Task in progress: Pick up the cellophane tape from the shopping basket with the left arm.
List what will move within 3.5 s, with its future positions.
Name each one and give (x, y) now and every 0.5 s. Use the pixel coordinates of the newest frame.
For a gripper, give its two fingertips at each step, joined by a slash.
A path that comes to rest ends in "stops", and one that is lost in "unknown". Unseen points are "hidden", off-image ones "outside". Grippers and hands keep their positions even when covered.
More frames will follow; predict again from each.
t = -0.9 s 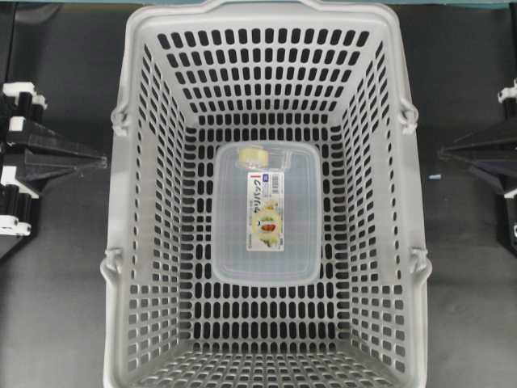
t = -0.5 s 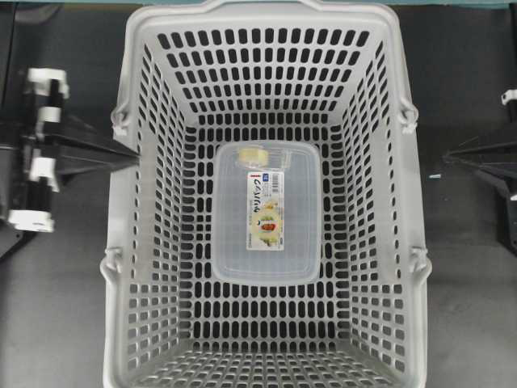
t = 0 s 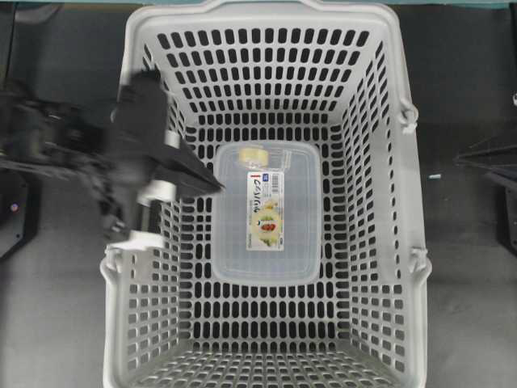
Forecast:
yellowish cellophane tape roll: (267, 221) (267, 221) (267, 221) (267, 221) (267, 221) (274, 215) (268, 204) (263, 196)
robot's left gripper: (224, 187)/(224, 193) (264, 201)/(263, 211) (269, 188)/(264, 246) (274, 195)/(268, 251) (273, 201)/(268, 250) (283, 200)/(280, 236) (271, 180)/(268, 222) (271, 180)/(267, 221)
robot's right gripper: (474, 164)/(473, 152) (476, 167)/(474, 155) (476, 167)/(474, 155) (476, 168)/(474, 156) (476, 167)/(474, 155) (476, 167)/(475, 155) (484, 166)/(482, 153) (485, 165)/(484, 153)

